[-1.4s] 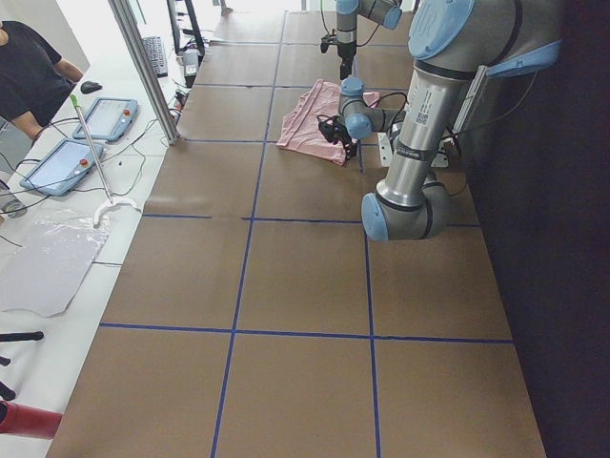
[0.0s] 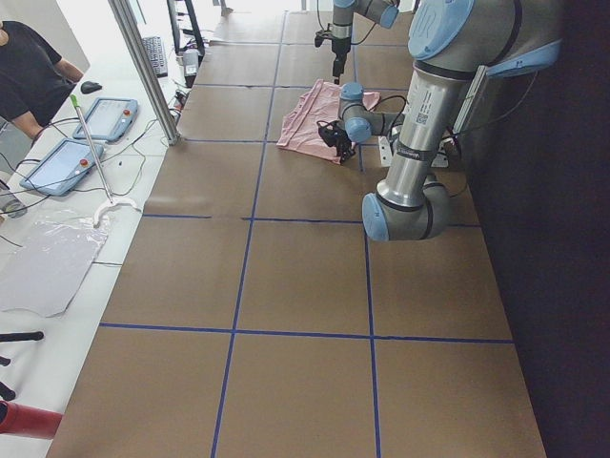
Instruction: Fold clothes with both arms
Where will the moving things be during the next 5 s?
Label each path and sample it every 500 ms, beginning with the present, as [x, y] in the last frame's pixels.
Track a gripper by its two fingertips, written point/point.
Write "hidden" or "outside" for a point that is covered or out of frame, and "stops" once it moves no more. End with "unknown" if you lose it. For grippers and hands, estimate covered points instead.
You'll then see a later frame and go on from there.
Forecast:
pink shirt: [322, 122] [318, 126] [314, 131] [307, 135] [294, 139] [285, 141] [283, 141] stops
robot's left gripper: [342, 163]/[338, 157] [332, 159]/[331, 159] [305, 163]/[305, 163] [267, 157]/[267, 157] [235, 155]/[235, 154] [221, 148]/[221, 148] [218, 153]/[218, 145] [237, 162]/[234, 142] [282, 167]/[272, 149] [329, 171]/[314, 157] [344, 174]/[329, 161]
robot's right gripper: [337, 84]/[341, 74] [336, 84]/[340, 74] [333, 82]/[338, 72] [332, 81]/[336, 73] [330, 81]/[335, 72] [329, 82]/[334, 73] [325, 84]/[330, 75] [322, 86]/[327, 77] stops

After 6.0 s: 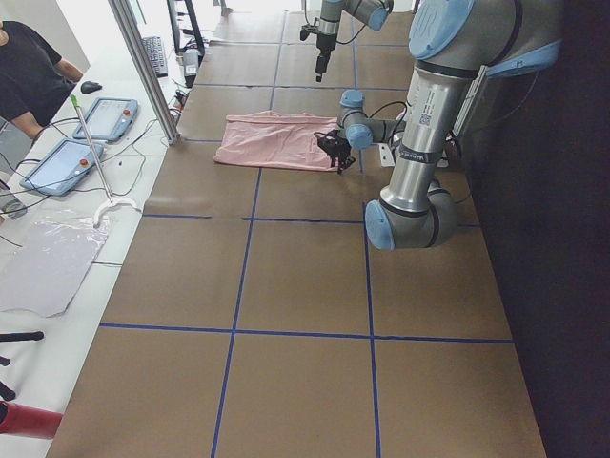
robot's right gripper: [319, 82]/[323, 73] [319, 82]/[323, 73] [320, 84]/[327, 76] [324, 101]/[335, 92] [315, 122]/[329, 115] [319, 127]/[332, 119] [322, 130]/[335, 121] [323, 130]/[337, 120] [325, 130]/[337, 122] [328, 130]/[334, 125] [329, 128]/[330, 127]

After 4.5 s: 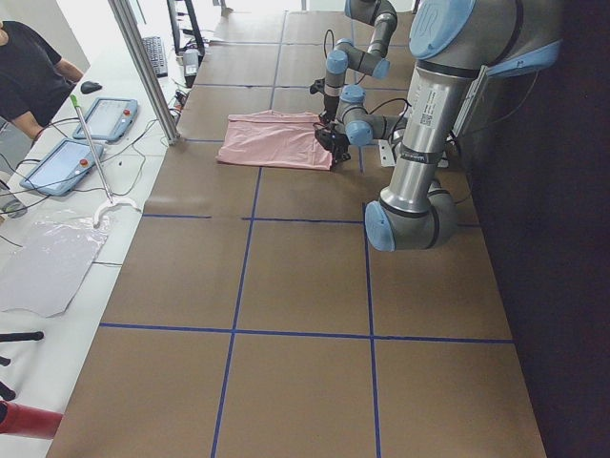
pink shirt: [278, 140] [279, 139] [280, 138] [292, 137] [292, 140] [293, 142] [294, 144] [288, 143] [283, 141] stops
robot's left gripper: [334, 165]/[334, 165] [334, 164]/[333, 164] [336, 153]/[335, 153] [349, 145]/[348, 144] [367, 142]/[367, 142] [348, 141]/[348, 140] [320, 145]/[320, 145] [296, 146]/[295, 145] [262, 160]/[256, 152] [260, 163]/[250, 146] [243, 165]/[235, 145]
robot's right gripper: [328, 130]/[333, 125] [329, 127]/[330, 127] [329, 124]/[330, 123] [338, 116]/[338, 116] [353, 117]/[354, 117] [337, 119]/[338, 118] [322, 117]/[323, 117] [300, 118]/[301, 118] [254, 120]/[261, 119] [230, 106]/[248, 105] [222, 83]/[237, 79]

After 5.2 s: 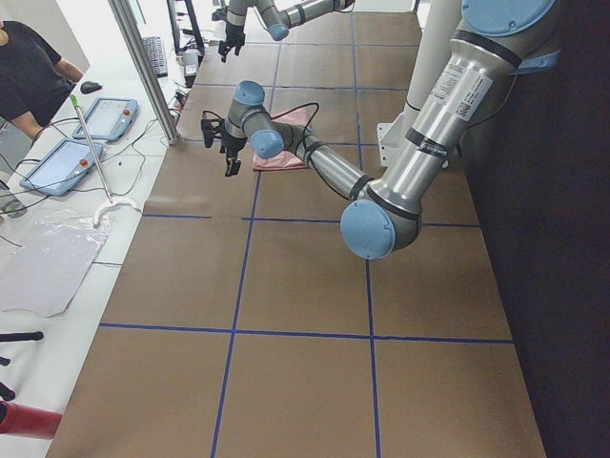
robot's left gripper: [229, 174]/[224, 153] [206, 220]/[211, 196] [220, 255]/[234, 229] [245, 295]/[256, 266] [269, 331]/[279, 299] [274, 338]/[285, 305] [269, 337]/[280, 304] [268, 337]/[279, 304] [275, 349]/[280, 314] [277, 351]/[280, 316] [279, 346]/[281, 311]
robot's right gripper: [224, 66]/[237, 60] [249, 20]/[252, 10] [280, 1]/outside [292, 5]/outside [296, 7]/[295, 0] [297, 8]/[297, 1] stops

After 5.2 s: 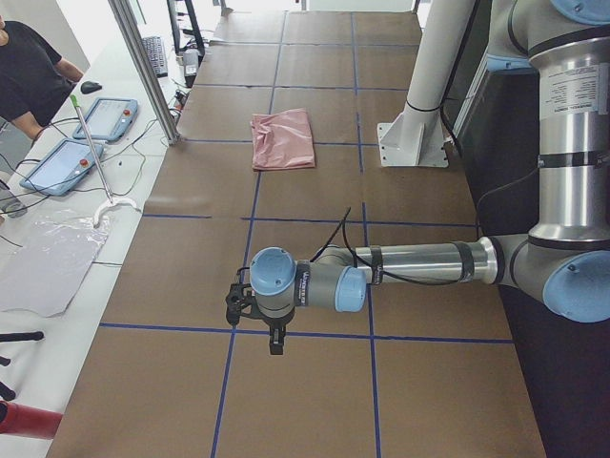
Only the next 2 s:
robot's left gripper: [279, 345]/[281, 310] [278, 342]/[281, 307] [268, 324]/[273, 289] [265, 325]/[271, 291] [264, 329]/[270, 295]

